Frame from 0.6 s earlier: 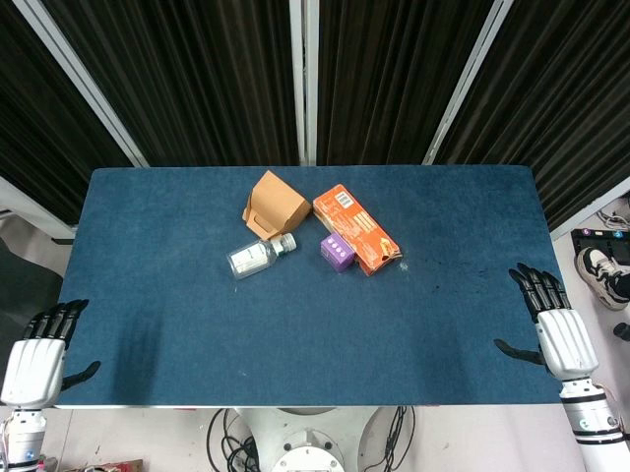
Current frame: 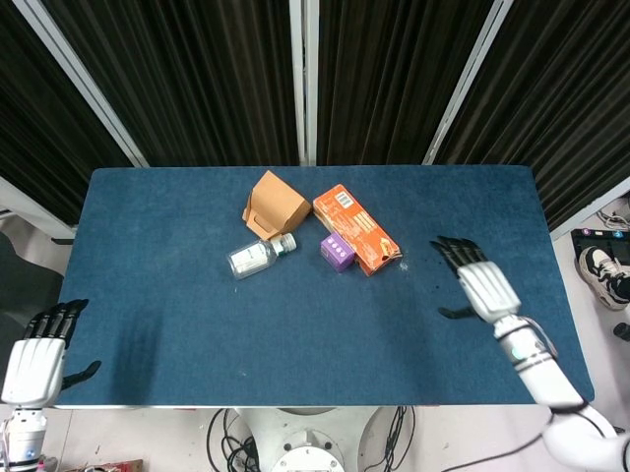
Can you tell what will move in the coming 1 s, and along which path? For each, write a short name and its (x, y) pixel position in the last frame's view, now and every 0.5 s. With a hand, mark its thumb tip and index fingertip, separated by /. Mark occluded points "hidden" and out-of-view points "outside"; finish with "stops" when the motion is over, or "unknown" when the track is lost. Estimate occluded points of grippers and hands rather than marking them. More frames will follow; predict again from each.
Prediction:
left robot hand: (99, 363)/(88, 301) (91, 366)/(75, 304) (86, 369)/(69, 307)
right robot hand: (439, 310)/(431, 242) (365, 269)/(352, 220) (341, 265)/(325, 235)

